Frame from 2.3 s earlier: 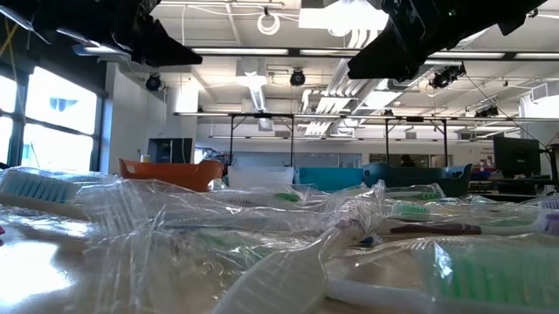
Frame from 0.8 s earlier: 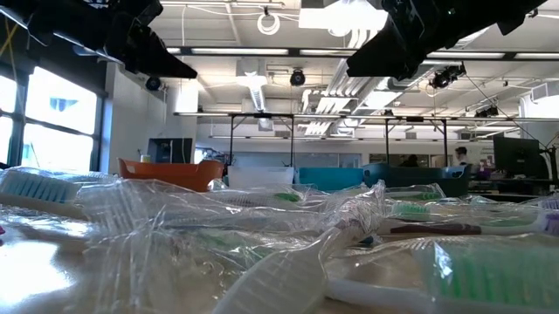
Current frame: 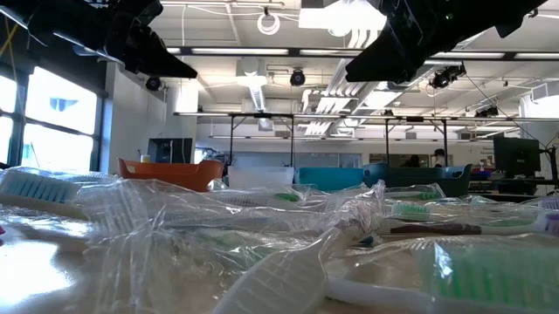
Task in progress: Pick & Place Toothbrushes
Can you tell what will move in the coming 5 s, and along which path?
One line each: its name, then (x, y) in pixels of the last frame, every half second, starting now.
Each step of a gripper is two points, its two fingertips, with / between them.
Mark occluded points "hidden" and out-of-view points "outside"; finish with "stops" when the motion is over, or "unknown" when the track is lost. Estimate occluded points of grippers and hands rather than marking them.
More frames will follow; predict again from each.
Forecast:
robot's left gripper: (197, 76)/(197, 76) (197, 75)/(197, 75) (197, 74)/(197, 74) (197, 74)/(197, 74) (197, 74)/(197, 74) (183, 75)/(183, 75) (178, 59)/(178, 59) (172, 72)/(172, 72) stops
robot's right gripper: (347, 70)/(348, 79) (347, 72)/(348, 81) (347, 72)/(348, 80) (347, 72)/(348, 81) (345, 68)/(346, 77) (338, 48)/(339, 59) (335, 55)/(339, 63) (365, 115)/(365, 118) (372, 141)/(373, 143) (380, 183)/(380, 179) (382, 189)/(382, 184)

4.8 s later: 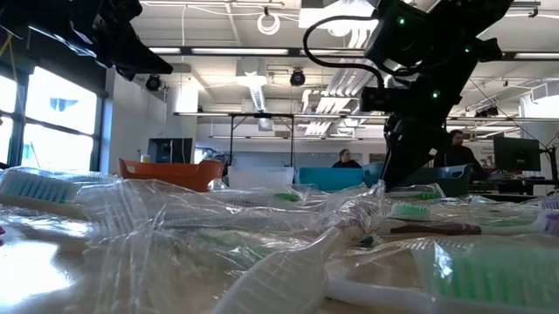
wrapped green toothbrush: (387, 194) (387, 194) (387, 194) (387, 194) (387, 194) (386, 194) (382, 192) (347, 158) (311, 111) (302, 98) (299, 93)
robot's left gripper: (172, 71)/(172, 71) (172, 71)/(172, 71) (171, 74)/(171, 74) (171, 74)/(171, 74) (171, 74)/(171, 74) (171, 74)/(171, 74) (171, 74)/(171, 74) (171, 74)/(171, 74) (171, 74)/(171, 74) (177, 65)/(177, 65) (205, 90)/(205, 90)
robot's right gripper: (382, 189)/(382, 184) (381, 188)/(383, 184) (381, 188)/(383, 184) (383, 190)/(384, 186) (395, 202)/(396, 197) (394, 200)/(394, 199) (389, 197)/(389, 197) (366, 164)/(366, 164) (321, 114)/(322, 114) (313, 99)/(314, 100) (311, 99)/(311, 99)

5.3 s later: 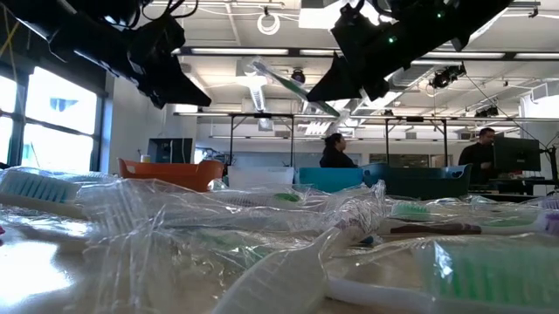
wrapped green toothbrush: (297, 90) (293, 86) (289, 82) (287, 77) (286, 74) (282, 67) (279, 58) (280, 58) (280, 58) stops
robot's left gripper: (210, 103)/(210, 103) (215, 95)/(215, 95) (214, 104)/(214, 104) (219, 84)/(219, 84) (225, 83)/(224, 80) (245, 72)/(242, 61) (250, 50)/(245, 39) (254, 46)/(250, 34) (271, 54)/(266, 42) (270, 48)/(268, 42) (269, 45)/(268, 44)
robot's right gripper: (310, 97)/(310, 98) (308, 97)/(309, 97) (305, 92)/(305, 92) (303, 88)/(304, 89) (302, 86)/(303, 87) (298, 77)/(299, 78) stops

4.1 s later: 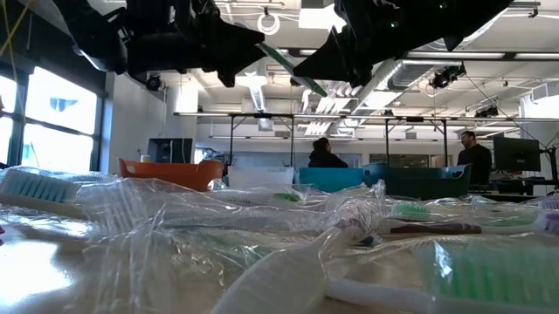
wrapped green toothbrush: (280, 58) (281, 61) (282, 63) (283, 65) (281, 73) (273, 100) (257, 123) (253, 146) (252, 152) (260, 163) (260, 180)
robot's left gripper: (271, 52)/(266, 40) (269, 46)/(268, 42) (269, 45)/(268, 44) (269, 48)/(268, 47) (268, 52)/(268, 51) (266, 87)/(266, 87) (249, 109)/(250, 109) (253, 140)/(254, 138) (247, 144)/(254, 140) (250, 135)/(256, 134) (247, 137)/(255, 135)
robot's right gripper: (297, 72)/(297, 73) (297, 73)/(297, 74) (297, 74)/(298, 75) (297, 63)/(301, 73) (350, 48)/(350, 61) (352, 71)/(354, 82) (343, 113)/(346, 120) (339, 107)/(341, 115) stops

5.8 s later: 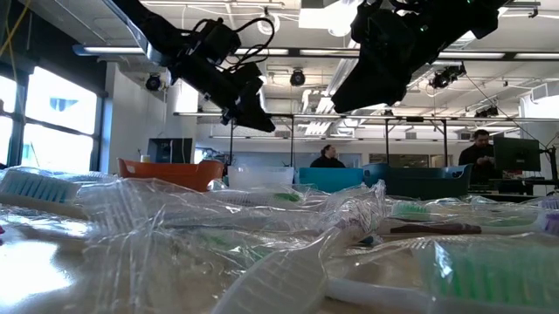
robot's left gripper: (272, 130)/(274, 130) (278, 129)/(278, 129) (250, 105)/(250, 105) (215, 89)/(215, 89) (212, 85)/(212, 84) stops
robot's right gripper: (334, 101)/(337, 109) (334, 101)/(337, 109) (357, 82)/(358, 91) (362, 79)/(362, 88) (362, 80)/(362, 88) (359, 76)/(360, 85) (389, 122)/(396, 128) (393, 161)/(402, 162) (405, 197)/(416, 195) (406, 202)/(419, 201) (408, 203)/(421, 203)

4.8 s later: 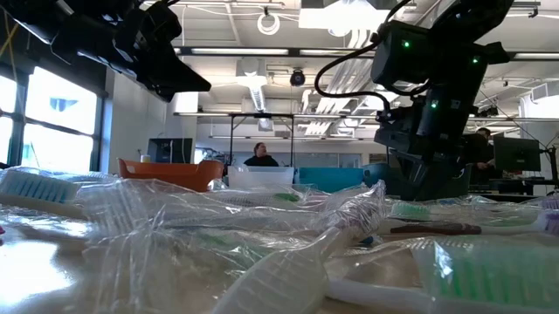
wrapped blue toothbrush: (411, 204) (411, 204) (409, 204) (408, 198) (397, 162) (339, 94) (311, 83) (315, 125) (321, 146) (324, 156) (323, 157)
robot's right gripper: (405, 203)/(419, 202) (410, 208)/(423, 207) (415, 217)/(423, 216) (420, 211)/(421, 211) (407, 164)/(407, 164) (348, 101)/(348, 101) (320, 93)/(320, 93) (324, 135)/(324, 135) (327, 151)/(327, 151) (332, 160)/(332, 160) (331, 160)/(332, 160)

